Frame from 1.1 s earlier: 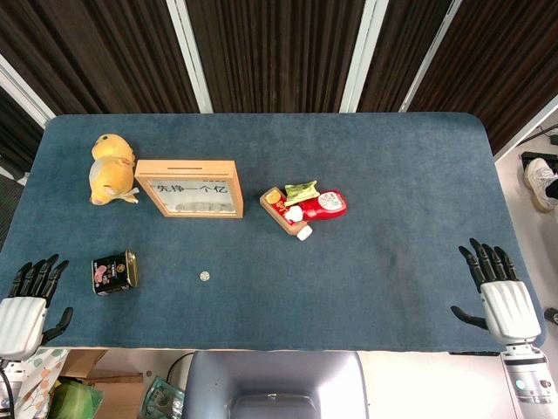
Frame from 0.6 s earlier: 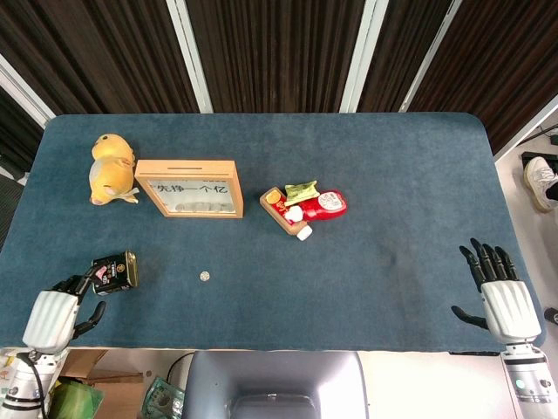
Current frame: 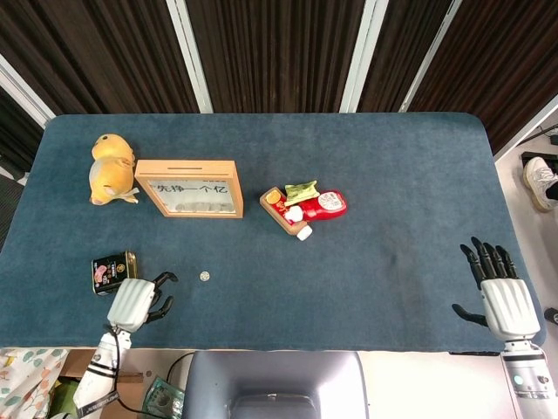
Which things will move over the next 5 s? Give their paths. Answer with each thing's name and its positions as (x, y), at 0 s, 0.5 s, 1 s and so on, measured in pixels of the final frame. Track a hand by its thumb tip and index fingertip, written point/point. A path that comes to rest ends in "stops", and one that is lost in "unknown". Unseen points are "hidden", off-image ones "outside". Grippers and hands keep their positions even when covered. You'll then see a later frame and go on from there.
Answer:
small silver coin: (205, 276) (205, 276) (205, 276) (204, 276) (204, 276) (202, 276) (201, 277) (200, 274) (188, 251) (150, 181) (167, 158)
left robot hand: (171, 298)/(176, 279) (194, 290)/(199, 273) (202, 286)/(207, 271) (202, 284)/(207, 273) (202, 282)/(206, 273) (201, 280)/(204, 274) (201, 279)/(202, 274) (199, 276)/(200, 272) (187, 252)/(188, 248) (147, 183)/(148, 178) (165, 160)/(165, 155)
right robot hand: (453, 306)/(462, 245) (458, 304)/(468, 243) (459, 304)/(470, 243) (459, 304)/(471, 243) (459, 304)/(471, 243) (460, 305)/(471, 244) (460, 305)/(472, 244) (461, 305)/(471, 244) (462, 304)/(473, 243) (463, 300)/(477, 239) (470, 297)/(487, 236)

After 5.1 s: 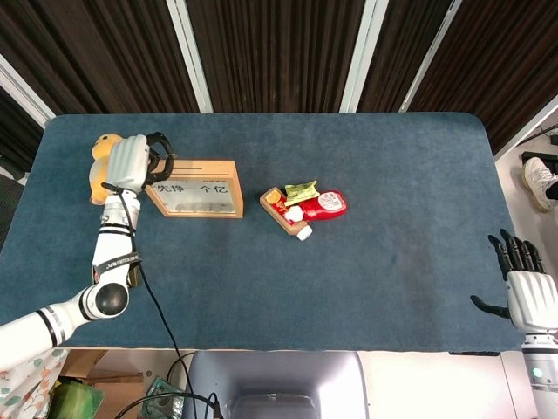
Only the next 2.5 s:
small silver coin: (173, 155) (185, 163) (185, 166) (185, 168) hidden hidden
left robot hand: (171, 158)/(171, 153) (182, 165)/(182, 160) (182, 168)/(183, 163) (182, 168)/(184, 157) (175, 180)/(180, 153) (165, 202)/(170, 163)

